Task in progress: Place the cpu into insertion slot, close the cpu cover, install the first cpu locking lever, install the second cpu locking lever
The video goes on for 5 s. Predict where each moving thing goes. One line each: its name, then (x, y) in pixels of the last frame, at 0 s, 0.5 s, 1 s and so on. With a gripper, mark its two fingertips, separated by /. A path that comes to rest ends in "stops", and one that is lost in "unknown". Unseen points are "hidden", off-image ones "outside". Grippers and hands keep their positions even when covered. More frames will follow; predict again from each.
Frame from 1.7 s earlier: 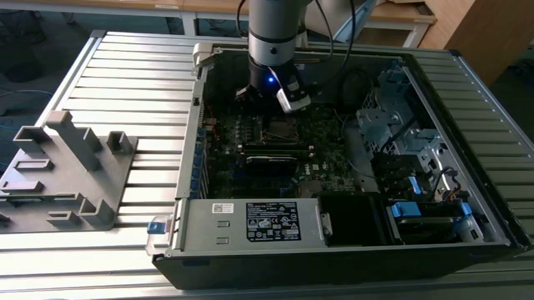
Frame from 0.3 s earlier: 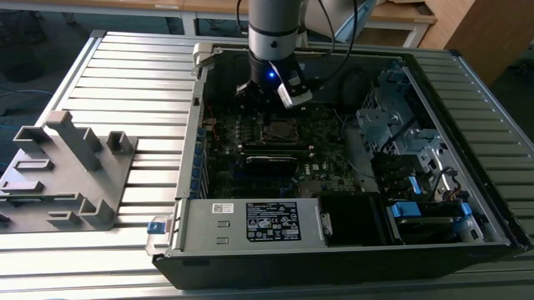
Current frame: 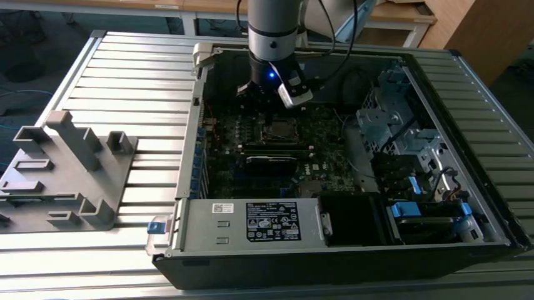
gripper: (268, 125)/(268, 125) (271, 125)/(271, 125) (276, 125)/(276, 125) (280, 125)/(280, 125) (280, 125)/(280, 125) (280, 126)/(280, 126) (280, 126)/(280, 126) (280, 125)/(280, 125) (281, 121)/(281, 121) stops

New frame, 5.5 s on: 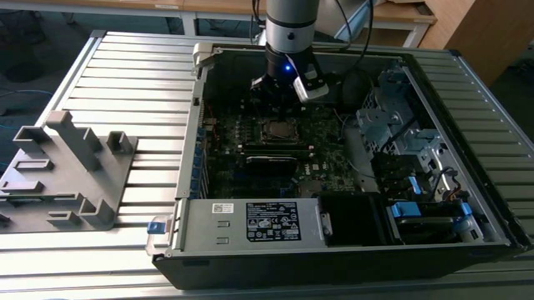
gripper: (281, 120)/(281, 120) (276, 120)/(276, 120) (274, 120)/(274, 120) (274, 119)/(274, 119) (274, 118)/(274, 118) stops

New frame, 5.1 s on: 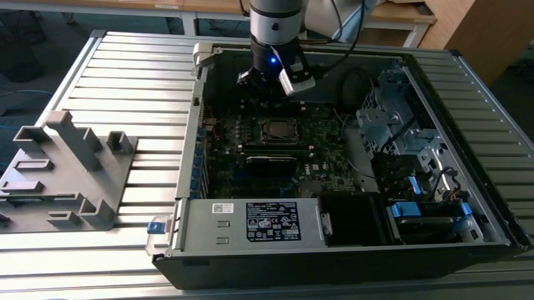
gripper: (270, 116)/(270, 116) (267, 116)/(267, 116) (267, 116)/(267, 116) (267, 115)/(267, 115) (267, 114)/(267, 114) (268, 113)/(267, 113) (268, 113)/(267, 113) (268, 113)/(267, 113) (265, 113)/(265, 113) (258, 113)/(258, 113) (255, 113)/(255, 113)

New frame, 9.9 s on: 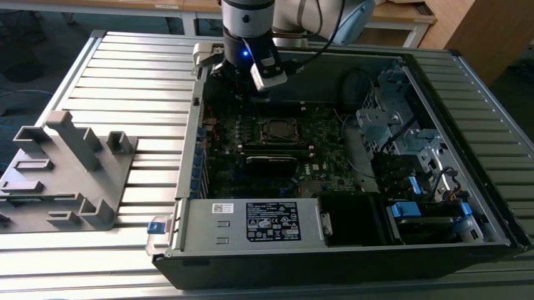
metal cpu locking lever: (256, 109) (256, 109) (256, 109) (256, 109) (256, 109) (256, 109) (256, 109) (256, 109) (258, 108) (262, 106) (272, 109)
gripper: (246, 109)/(246, 109) (246, 109)/(246, 109) (246, 105)/(246, 105) (246, 102)/(246, 102) (246, 101)/(246, 101) (245, 102)/(245, 102) (245, 101)/(245, 101) (245, 100)/(245, 100) (249, 100)/(249, 100) (256, 100)/(256, 100) (266, 101)/(266, 101)

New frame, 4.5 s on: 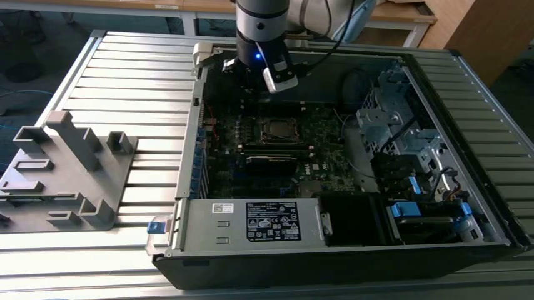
metal cpu locking lever: (262, 106) (272, 109) (276, 111) stops
gripper: (256, 100)/(256, 100) (266, 101)/(266, 101) (270, 101)/(270, 101) (271, 101)/(271, 101) (272, 102)/(272, 102) (272, 103)/(272, 103) (273, 105)/(273, 105) stops

